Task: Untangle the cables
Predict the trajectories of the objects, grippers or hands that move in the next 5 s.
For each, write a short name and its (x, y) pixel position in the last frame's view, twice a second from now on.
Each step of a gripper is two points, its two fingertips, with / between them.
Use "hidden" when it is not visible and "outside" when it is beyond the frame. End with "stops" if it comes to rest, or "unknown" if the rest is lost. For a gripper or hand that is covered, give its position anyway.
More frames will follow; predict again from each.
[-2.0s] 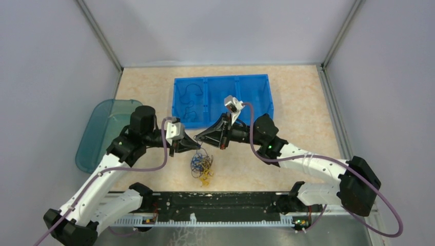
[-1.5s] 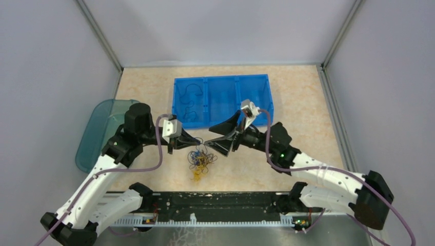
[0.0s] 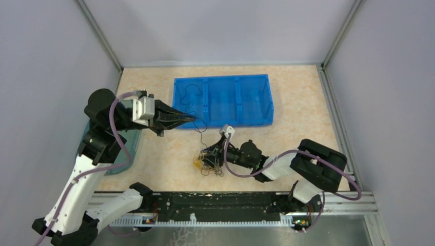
blue cable: (202, 136) (190, 114) (183, 103) (184, 109) (185, 110) (176, 102) (151, 89) (144, 86) (180, 94) (194, 86) (191, 79)
yellow cable: (199, 162) (202, 157) (203, 156) (202, 159) (202, 161) (207, 161) (213, 160) (212, 157) (216, 151) (222, 149) (224, 149)
yellow cable: (198, 163) (201, 158) (203, 157) (202, 161) (202, 163) (207, 163) (214, 165) (216, 165) (219, 160) (223, 158) (224, 158)
brown and light-blue cable tangle: (212, 166) (215, 167) (217, 169) (216, 170) (216, 170) (216, 171) (219, 173) stops
robot's left gripper: (196, 118)/(196, 118) (186, 94)/(186, 94) (159, 65)/(159, 65) (176, 85)/(176, 85) (179, 88)/(179, 88) (165, 77)/(165, 77) (128, 60)/(128, 60) (103, 36)/(103, 36) (176, 52)/(176, 52) (190, 48)/(190, 48) (183, 39)/(183, 39)
robot's right gripper: (198, 157)/(202, 150) (205, 161)/(209, 156) (206, 163)/(212, 156) (209, 150)/(217, 135) (188, 139)/(194, 127) (195, 156)/(199, 150) (206, 162)/(209, 158) (209, 162)/(212, 159) (209, 154)/(212, 151) (219, 155)/(221, 152) (221, 156)/(224, 153)

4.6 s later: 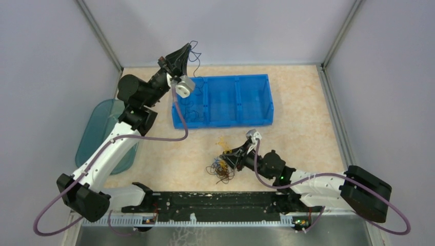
blue cable: (194, 82) (190, 78) (189, 76) (192, 101) (193, 107) stops
yellow cable: (224, 149) (224, 149) (224, 149) (224, 149) (224, 148) (220, 144) (212, 143) (209, 144) (208, 144) (206, 144) (204, 147)
yellow cable: (224, 158) (224, 158) (224, 158) (224, 158) (224, 157) (222, 152) (214, 149) (211, 150) (209, 150) (208, 152) (206, 153)
robot's left gripper: (189, 44)/(189, 44) (180, 37)/(180, 37) (181, 42)/(181, 42) (187, 81)/(189, 83) (184, 87)/(191, 100) (195, 115)/(197, 130) (205, 133)/(205, 140) (205, 139)/(205, 139) (201, 135)/(201, 135) (201, 138)/(201, 138) (199, 140)/(199, 140)
robot's right gripper: (220, 155)/(223, 152) (221, 156)/(224, 153) (221, 156)/(224, 154) (221, 156)/(224, 154) (221, 154)/(223, 152) (215, 150)/(217, 147) (205, 152)/(207, 149) (206, 153)/(209, 148) (219, 161)/(223, 157) (210, 150)/(216, 141) (212, 145)/(212, 145)

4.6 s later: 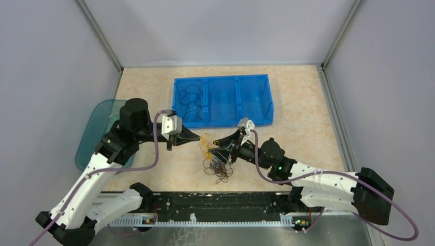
yellow cable: (206, 145) (204, 147) (205, 155) (206, 155) (207, 154) (208, 151) (209, 146) (205, 132) (200, 118) (192, 106) (177, 91)
yellow cable: (207, 152) (205, 154) (204, 158) (204, 159) (204, 160) (203, 158) (203, 155) (204, 157) (204, 158) (203, 159) (195, 155)
brown and light-blue cable tangle: (218, 170) (218, 169) (217, 169) (217, 169) (217, 170) (217, 170) (217, 170) (217, 170) (216, 171) (213, 176) (211, 179)
robot's left gripper: (200, 139)/(200, 139) (198, 143)/(198, 143) (196, 134)/(196, 157) (203, 134)/(203, 152) (205, 145)/(205, 145) (205, 139)/(205, 139) (204, 135)/(204, 135) (204, 134)/(204, 134) (197, 108)/(197, 108) (187, 87)/(187, 87) (172, 66)/(172, 66)
robot's right gripper: (209, 149)/(213, 142) (215, 144)/(215, 144) (215, 142)/(215, 142) (210, 140)/(210, 139) (207, 140)/(207, 139) (216, 146)/(222, 133) (206, 150)/(210, 136) (187, 145)/(189, 133) (191, 153)/(192, 151) (196, 158)/(197, 156) (196, 164)/(198, 160)

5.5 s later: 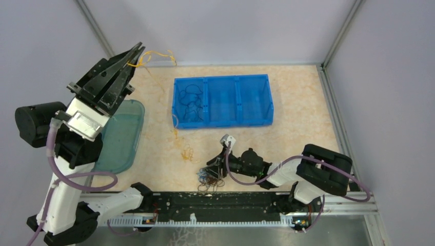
yellow cable: (159, 76) (160, 80) (179, 92) (167, 84) (151, 73) (140, 63) (160, 72) (209, 84) (222, 81) (224, 85) (222, 98)
yellow cable: (184, 149) (177, 149) (200, 165) (196, 164) (190, 161) (184, 165) (180, 167) (179, 168) stops
robot's left gripper: (143, 44)/(143, 44) (144, 47)/(144, 47) (168, 62)/(168, 62) (164, 57)/(164, 57) (140, 44)/(140, 44) (87, 18)/(87, 18) (149, 42)/(149, 42) (199, 50)/(199, 50) (219, 47)/(219, 47) (224, 58)/(224, 58) (217, 76)/(217, 76)
robot's right gripper: (202, 168)/(206, 163) (202, 151)/(211, 138) (180, 138)/(187, 120) (176, 143)/(177, 139) (174, 152)/(176, 149) (183, 164)/(185, 160) (198, 139)/(206, 130) (239, 130)/(253, 129) (246, 129)/(260, 129) stops

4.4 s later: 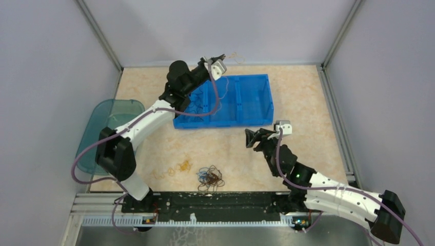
yellow cable: (225, 83) (222, 96) (222, 107) (224, 114) (222, 116) (223, 116) (223, 116) (223, 114) (213, 102) (218, 103) (220, 105)
robot's left gripper: (224, 55)/(224, 55) (218, 72)/(218, 72) (214, 88)/(215, 89) (214, 77)/(221, 93) (209, 80)/(216, 95) (194, 71)/(203, 87) (186, 77)/(196, 93) (179, 79)/(190, 95) (175, 79)/(186, 95) (174, 80)/(186, 96) (168, 77)/(181, 94)
robot's right gripper: (247, 128)/(260, 128) (247, 128)/(261, 127) (247, 126)/(261, 125) (247, 127)/(261, 126) (241, 126)/(254, 124) (240, 143)/(254, 142) (239, 143)/(242, 142) (232, 119)/(233, 119) (225, 100)/(225, 100) (227, 91)/(228, 91) (217, 99)/(228, 93)

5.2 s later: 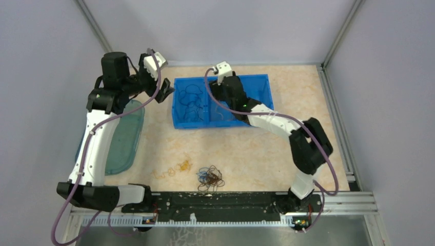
yellow cable: (177, 169) (177, 169) (177, 168) (179, 166) (182, 164) (182, 146) (180, 132) (178, 130) (176, 121) (166, 108) (146, 90)
brown and light-blue cable tangle: (211, 178) (211, 178) (211, 178) (211, 173) (214, 166) stops
robot's left gripper: (160, 73)/(174, 89) (161, 125)/(167, 140) (167, 156)/(168, 173) (170, 164)/(169, 173) (169, 158)/(169, 158) (171, 133)/(171, 133) (173, 129)/(173, 129) (173, 122)/(173, 122) (165, 99)/(165, 99) (135, 53)/(135, 53) (91, 19)/(91, 19)
robot's right gripper: (214, 89)/(227, 84) (204, 149)/(213, 139) (202, 177)/(209, 163) (210, 166)/(214, 160) (207, 152)/(218, 141) (196, 146)/(206, 133) (172, 139)/(178, 124) (170, 141)/(172, 136) (183, 151)/(184, 148) (184, 157)/(186, 153) (189, 163)/(191, 160)

